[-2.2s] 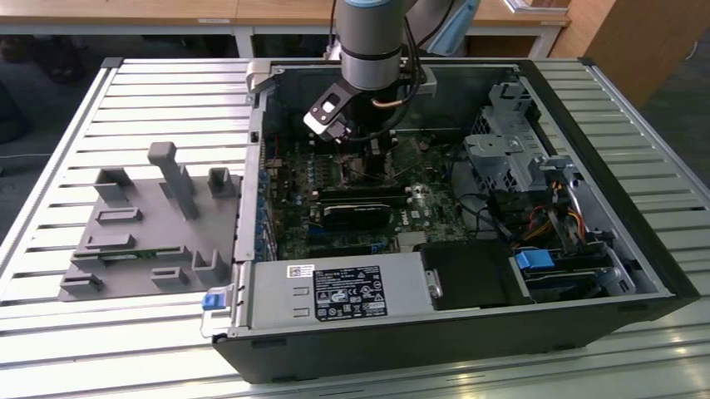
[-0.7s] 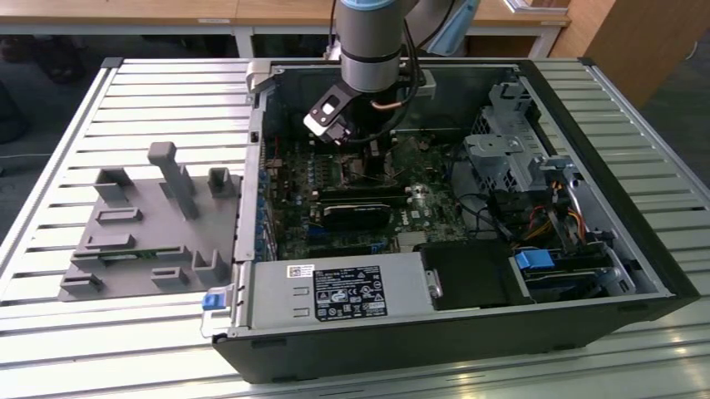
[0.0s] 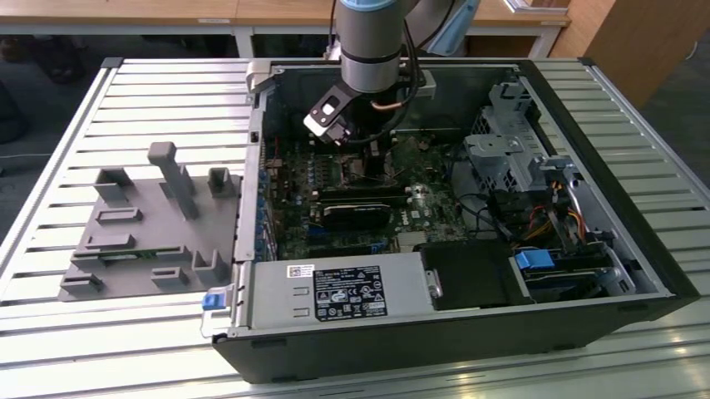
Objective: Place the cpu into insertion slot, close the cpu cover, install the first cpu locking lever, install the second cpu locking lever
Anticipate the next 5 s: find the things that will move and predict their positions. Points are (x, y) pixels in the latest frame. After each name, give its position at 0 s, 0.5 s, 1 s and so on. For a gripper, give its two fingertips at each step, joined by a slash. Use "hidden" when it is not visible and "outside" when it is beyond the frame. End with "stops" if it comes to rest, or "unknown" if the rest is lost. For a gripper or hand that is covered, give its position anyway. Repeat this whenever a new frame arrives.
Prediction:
gripper: (370, 184)/(366, 164) (370, 185)/(366, 162) (370, 183)/(366, 161) (370, 181)/(366, 158) (371, 178)/(366, 156) (370, 175)/(367, 160) (369, 171)/(368, 165) stops

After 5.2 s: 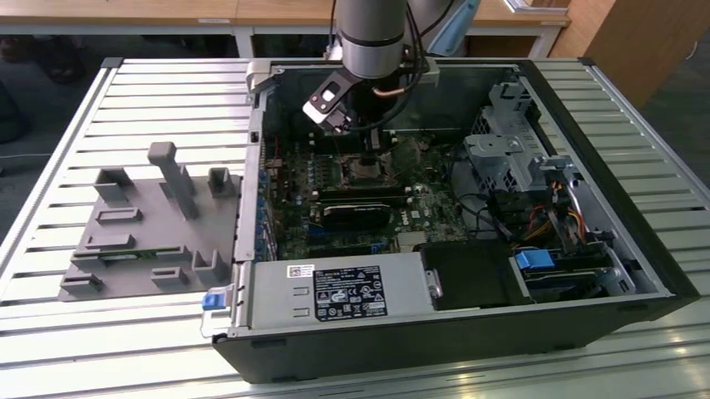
gripper: (369, 166)/(369, 166) (369, 166)/(369, 165) (369, 165)/(369, 165) (369, 164)/(369, 164) (369, 164)/(369, 164) (369, 163)/(369, 163) (369, 162)/(369, 162) (369, 160)/(369, 160) (370, 157)/(370, 157) (370, 153)/(370, 153) (371, 149)/(371, 148)

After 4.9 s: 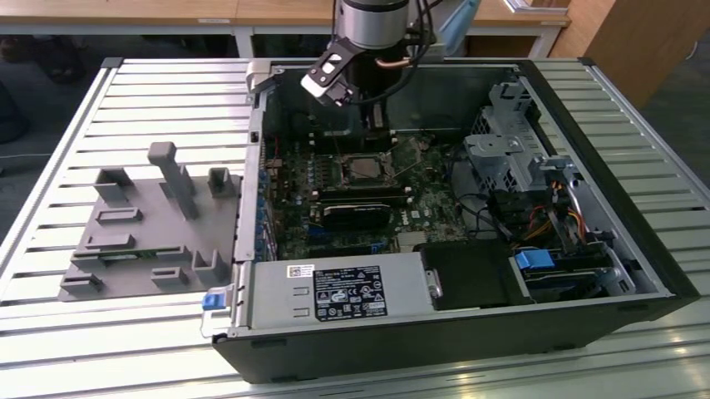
gripper: (371, 149)/(371, 149) (371, 147)/(371, 147) (372, 149)/(371, 149) (374, 151)/(374, 151) (381, 151)/(381, 151) (382, 147)/(382, 147) (387, 147)/(387, 147) (392, 147)/(392, 146) (395, 146)/(395, 146) stops

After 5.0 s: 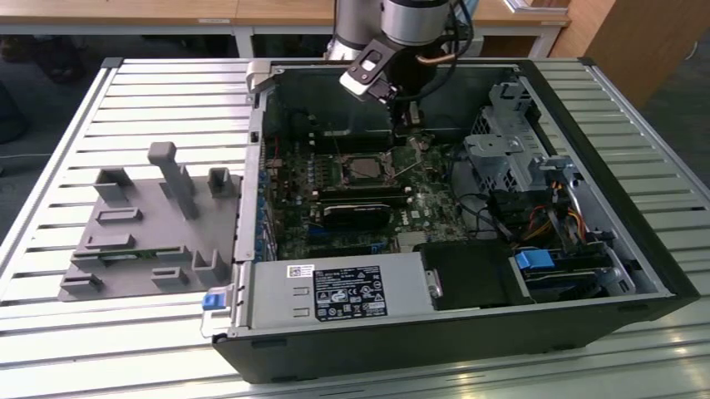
gripper: (399, 147)/(399, 147) (405, 147)/(405, 146) (409, 146)/(409, 146) (413, 146)/(413, 146) (416, 146)/(416, 146) (419, 146)/(419, 146) (423, 146)/(423, 145) (426, 145)/(426, 145) stops

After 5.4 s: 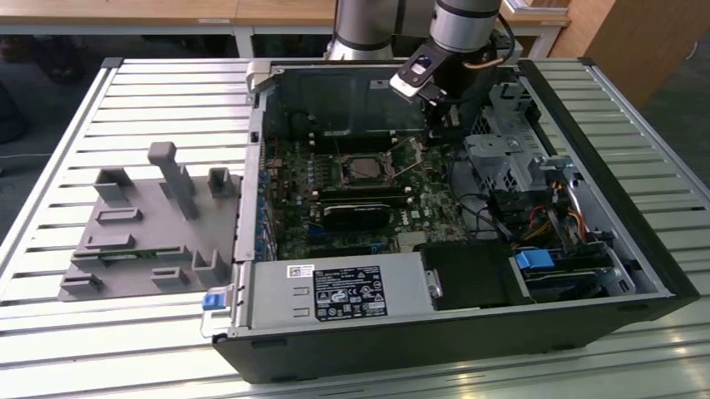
metal CPU socket cover: (405, 156) (405, 156) (404, 155) (402, 154) (400, 153) (397, 152) (393, 150) (388, 150) (384, 150) (381, 150) (378, 150)
gripper: (430, 148)/(430, 147) (429, 149)/(429, 149) (427, 149)/(426, 149) (422, 149)/(422, 149) (418, 150)/(418, 149) (411, 150)/(411, 149) (405, 150)/(405, 150) (399, 151)/(399, 150) (391, 152)/(391, 151) (385, 152)/(385, 152) (381, 154)/(381, 153)

